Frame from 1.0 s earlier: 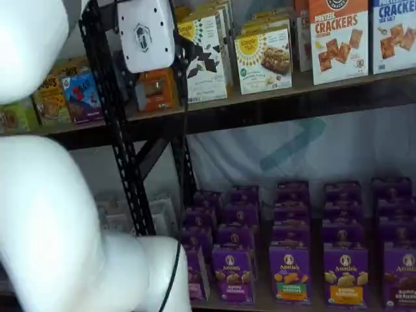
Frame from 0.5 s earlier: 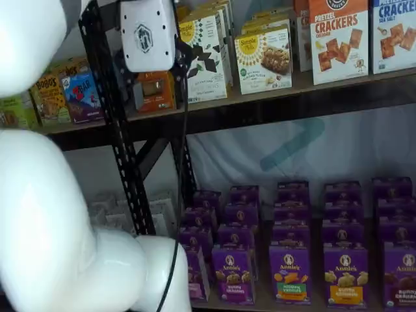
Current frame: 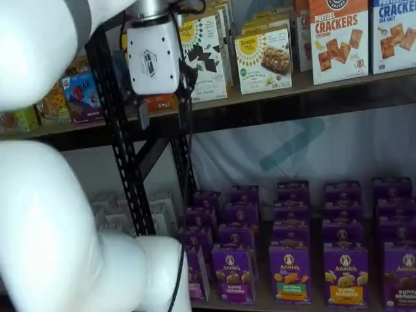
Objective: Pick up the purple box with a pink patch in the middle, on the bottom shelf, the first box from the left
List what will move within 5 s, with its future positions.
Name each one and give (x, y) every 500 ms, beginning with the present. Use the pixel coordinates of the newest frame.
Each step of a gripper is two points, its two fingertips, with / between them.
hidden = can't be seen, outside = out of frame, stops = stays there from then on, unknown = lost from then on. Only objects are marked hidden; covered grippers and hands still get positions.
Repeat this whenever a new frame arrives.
gripper: (146, 124)/(182, 123) (152, 156)/(187, 158) (161, 188)/(194, 188) (169, 209)/(200, 208) (171, 236)/(201, 237) (173, 250)/(202, 252) (174, 250)/(202, 253) (177, 246)/(204, 249) (181, 245)/(207, 247) (179, 251)/(203, 253) (177, 251)/(200, 253)

